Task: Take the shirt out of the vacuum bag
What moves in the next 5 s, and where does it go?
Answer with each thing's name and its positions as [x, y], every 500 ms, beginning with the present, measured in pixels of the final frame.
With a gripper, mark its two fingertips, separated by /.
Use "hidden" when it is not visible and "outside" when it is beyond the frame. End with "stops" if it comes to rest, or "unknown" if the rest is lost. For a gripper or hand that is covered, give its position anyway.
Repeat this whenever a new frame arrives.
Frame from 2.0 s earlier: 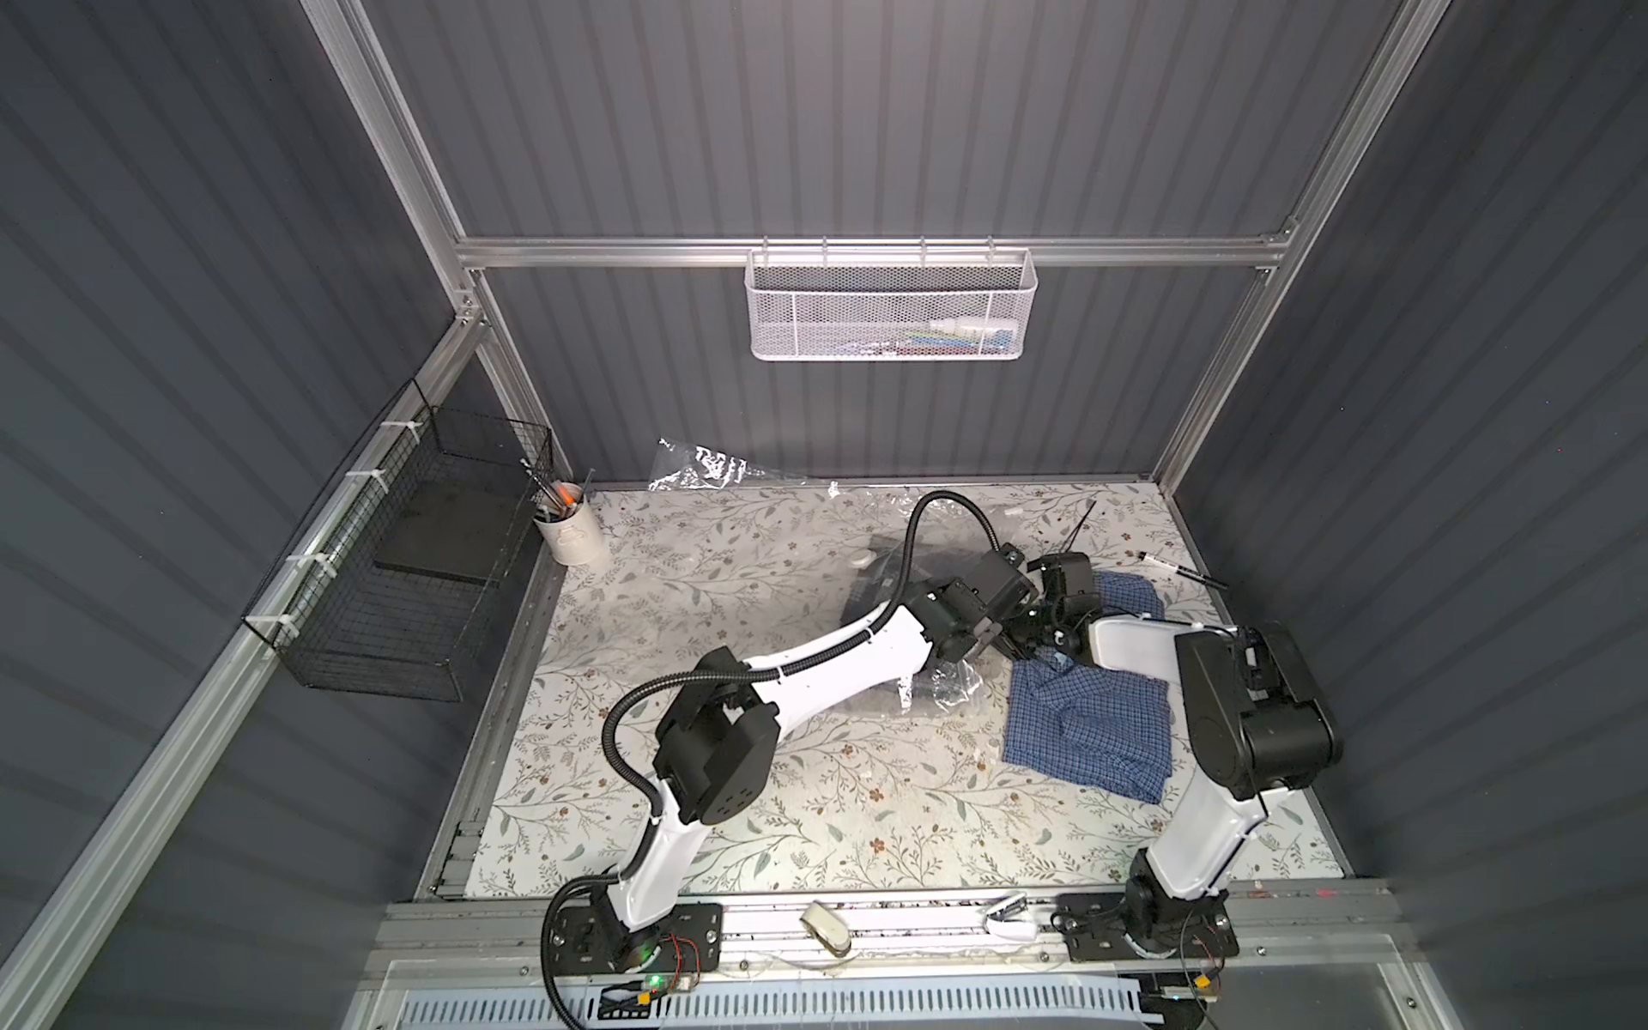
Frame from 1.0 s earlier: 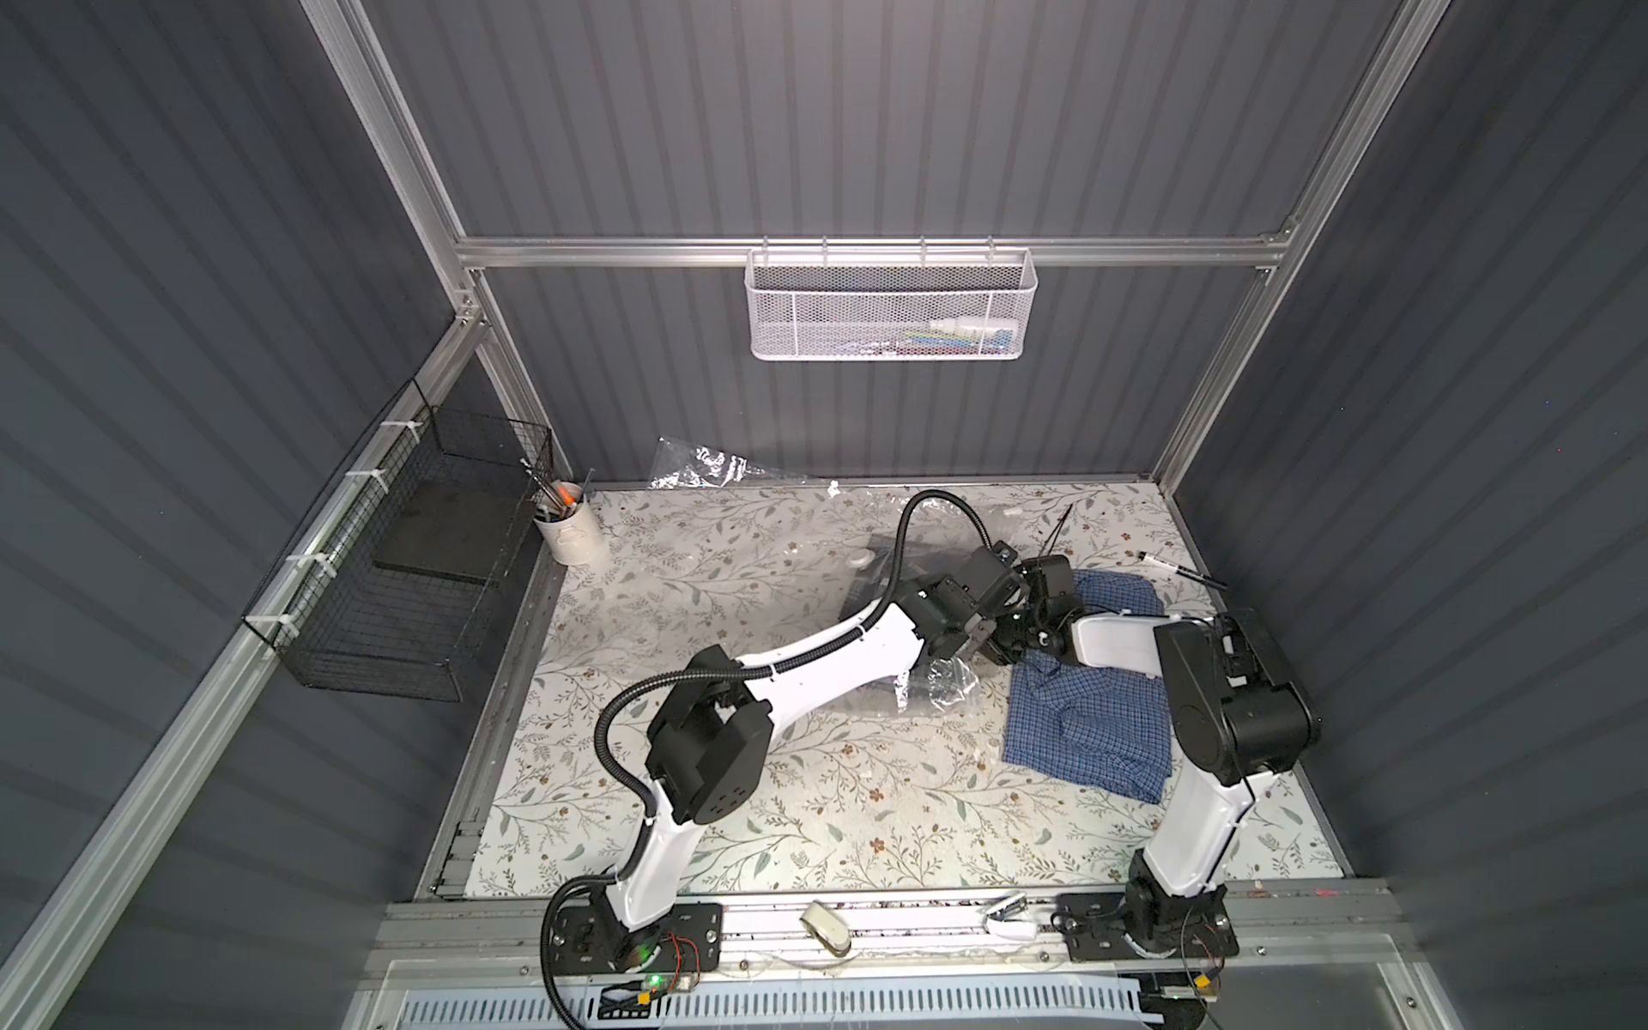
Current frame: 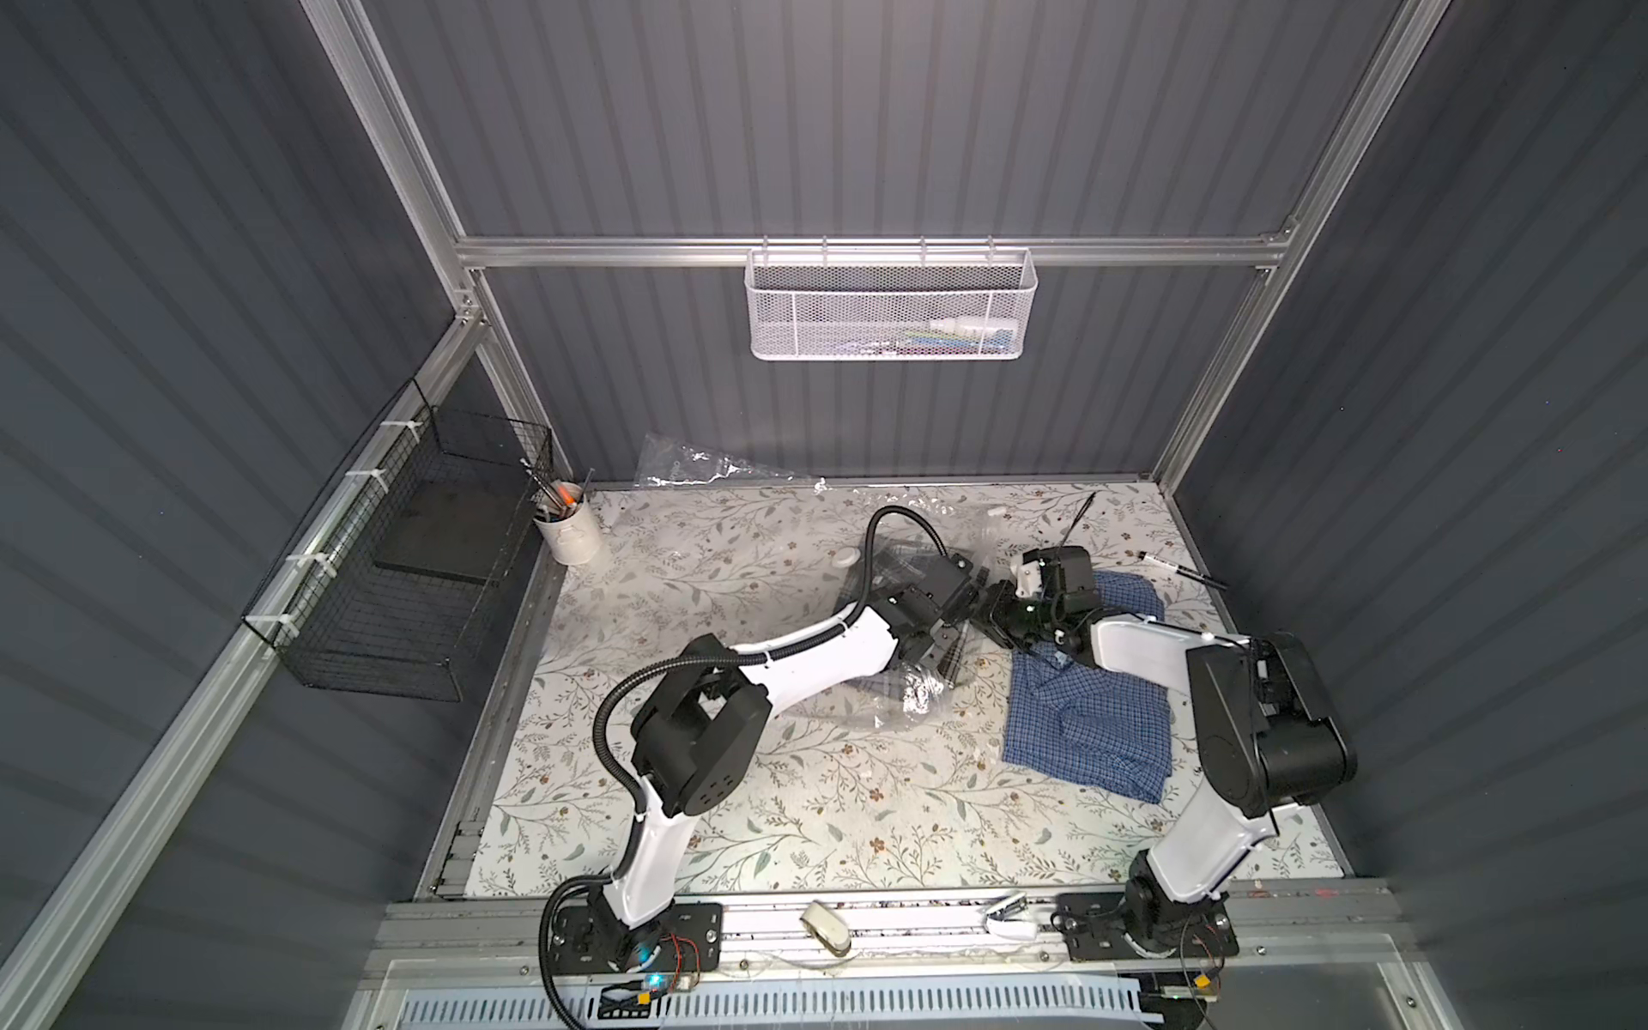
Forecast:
dark plaid shirt: [919, 615] [924, 616] [928, 617] [937, 619] [980, 625] [1024, 634] [1048, 658] [1056, 669] [1058, 669] [1062, 668] [1081, 660]
robot's left gripper: [918, 623]/[919, 624] [916, 615]/[917, 616] [915, 615]/[917, 616] [909, 623]/[910, 624] [903, 624]/[904, 625] [897, 623]/[898, 624] [889, 622]/[890, 622] [881, 616]/[882, 616] [881, 617]/[887, 621] [867, 614]/[886, 624] [863, 612]/[883, 622]
robot's right gripper: [958, 607]/[968, 619] [939, 614]/[958, 636] [933, 617]/[938, 624] [960, 602]/[961, 604] [1006, 598]/[1007, 599] [1054, 609]/[1057, 612] [1087, 646]/[1097, 659] [1111, 635]/[1148, 678] [1118, 630]/[1140, 662] [1119, 626]/[1125, 638] [1138, 589]/[1139, 592]

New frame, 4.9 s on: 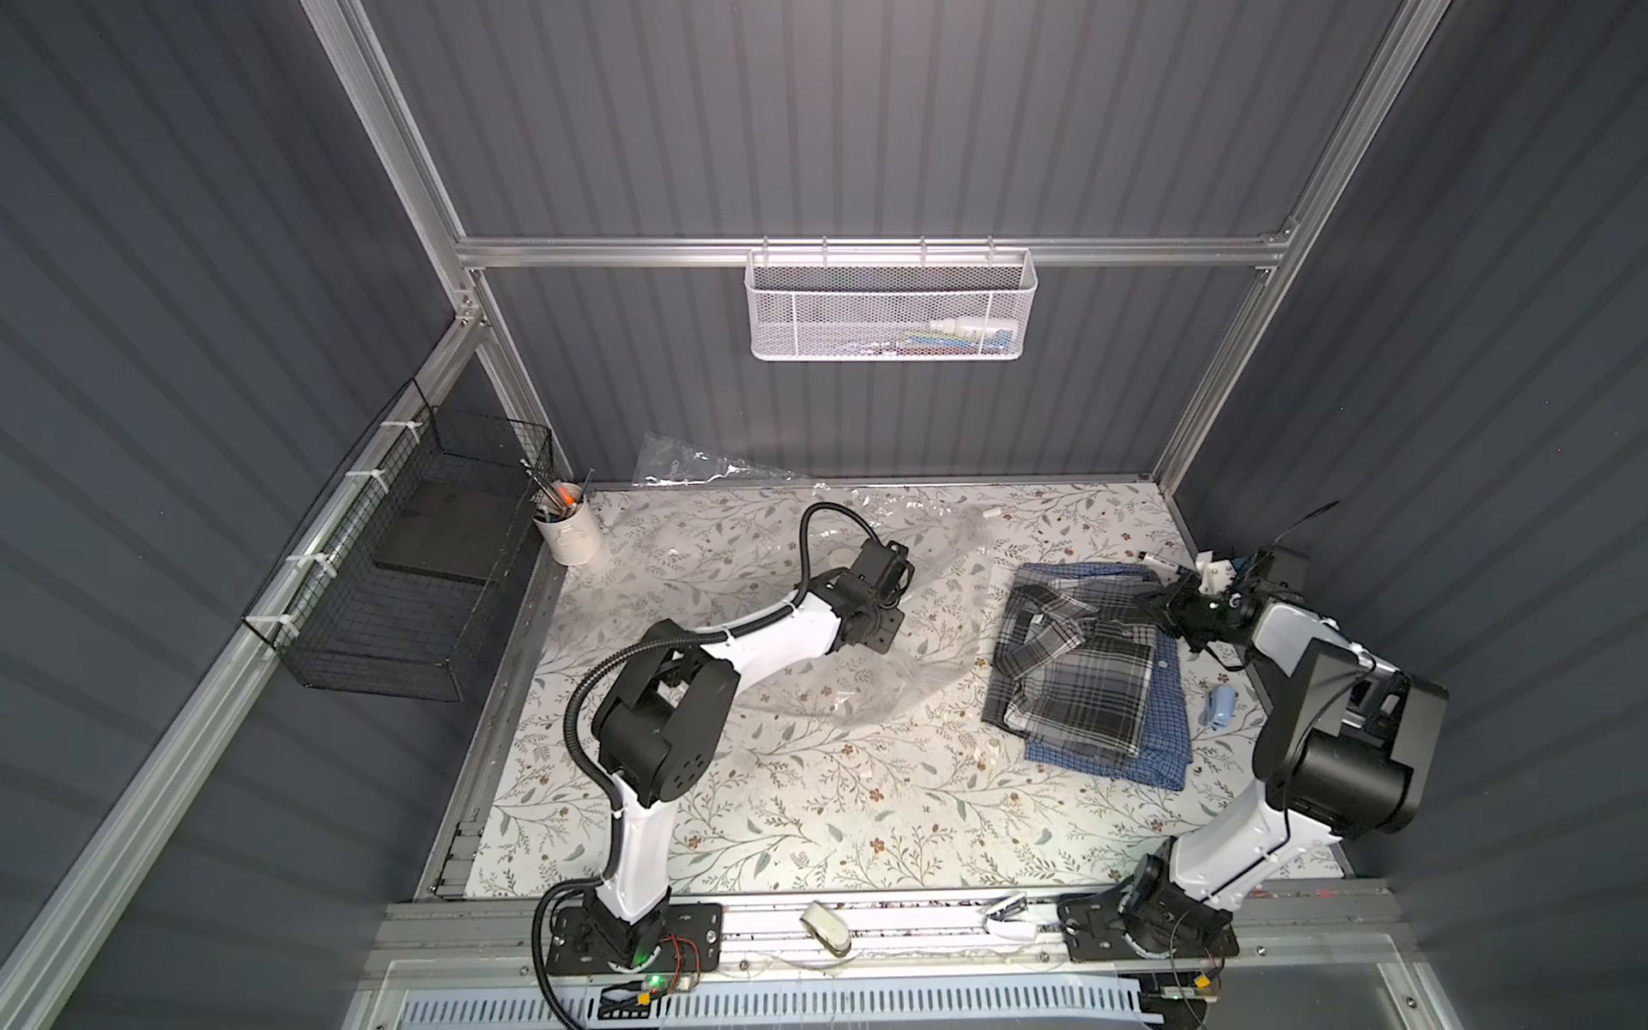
dark plaid shirt: [1079, 662] [1089, 654] [1087, 654] [1121, 623] [1113, 632] [1117, 635] [1116, 629] [1115, 623] [1117, 607] stops
blue checked shirt: [1102, 675] [1112, 659] [1112, 659] [1132, 650] [1136, 646] [1136, 646] [1136, 642] [1136, 638] [1139, 625] stops
robot's left gripper: [864, 613]/[884, 623] [859, 612]/[880, 622] [857, 612]/[879, 622] [846, 622]/[867, 632] [843, 620]/[864, 630] [837, 618]/[860, 628] [834, 596]/[857, 607] [839, 585]/[863, 595] [836, 587]/[859, 597] [828, 590]/[853, 600] [816, 602]/[841, 612]
robot's right gripper: [1134, 600]/[1135, 603] [1129, 569]/[1148, 597] [1111, 636]/[1135, 669] [1136, 616]/[1138, 619] [1138, 642]/[1166, 666] [1167, 599]/[1206, 629] [1169, 593]/[1196, 624] [1161, 594]/[1166, 601] [1161, 530]/[1163, 533] [1148, 556]/[1182, 584] [1118, 561]/[1156, 579]

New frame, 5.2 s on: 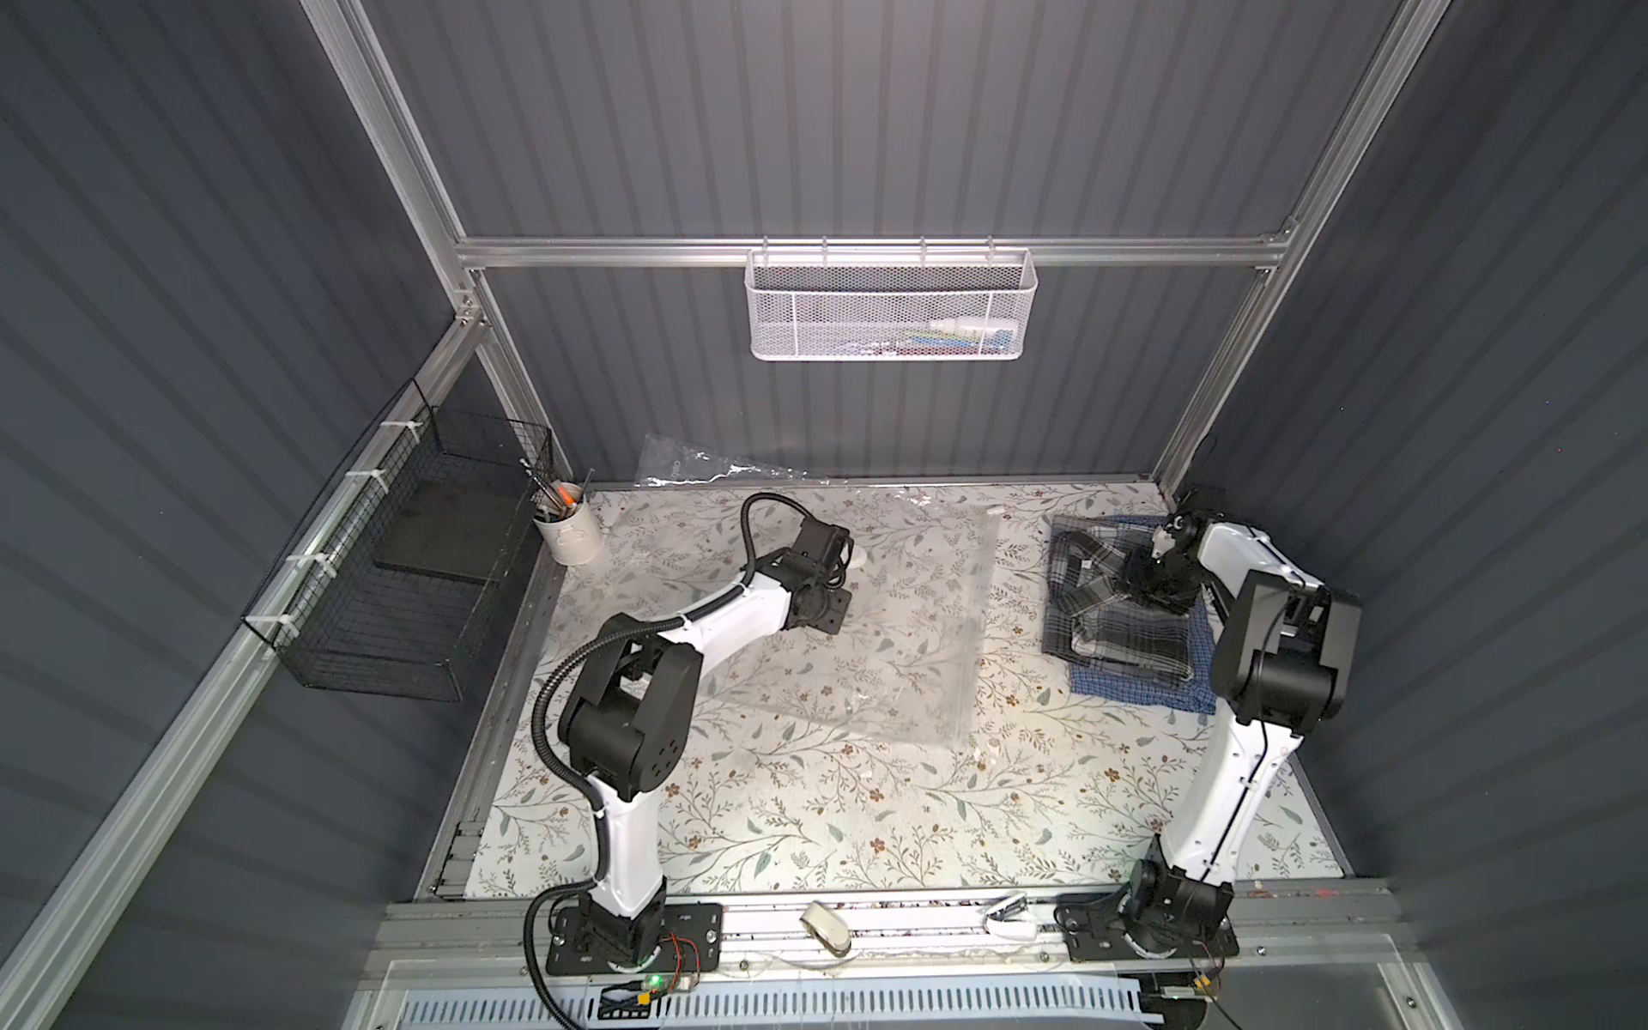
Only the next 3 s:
robot's left gripper: [812, 601]/[837, 611] [796, 614]/[821, 622] [785, 592]/[817, 601] [684, 556]/[745, 556] [629, 624]/[692, 614] stops
robot's right gripper: [1114, 589]/[1148, 603] [1083, 595]/[1119, 602] [1059, 591]/[1099, 599] [1093, 567]/[1158, 585] [1100, 615]/[1164, 634] [1088, 609]/[1152, 624] [1089, 606]/[1152, 620]

